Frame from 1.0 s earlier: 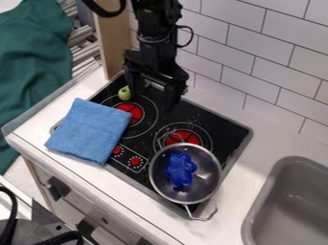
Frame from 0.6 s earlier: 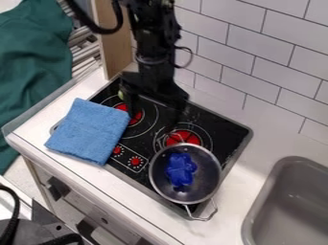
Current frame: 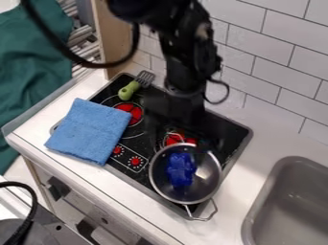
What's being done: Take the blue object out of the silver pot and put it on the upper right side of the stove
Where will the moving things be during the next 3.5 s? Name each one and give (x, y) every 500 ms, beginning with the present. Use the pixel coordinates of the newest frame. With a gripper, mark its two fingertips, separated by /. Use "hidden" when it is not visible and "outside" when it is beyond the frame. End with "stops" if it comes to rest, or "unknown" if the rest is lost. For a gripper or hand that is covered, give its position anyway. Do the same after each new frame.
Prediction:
blue flower-shaped toy: (180, 169) (180, 169) (178, 170) (182, 160) (187, 143) (191, 129) (190, 110) (191, 109)
black robot gripper: (153, 147)/(200, 161) (156, 174)/(204, 189) (155, 177)/(194, 192) (159, 167)/(184, 176) (167, 148)/(184, 155) (172, 134)/(189, 141) (175, 115)/(189, 121) (173, 114)/(192, 120)

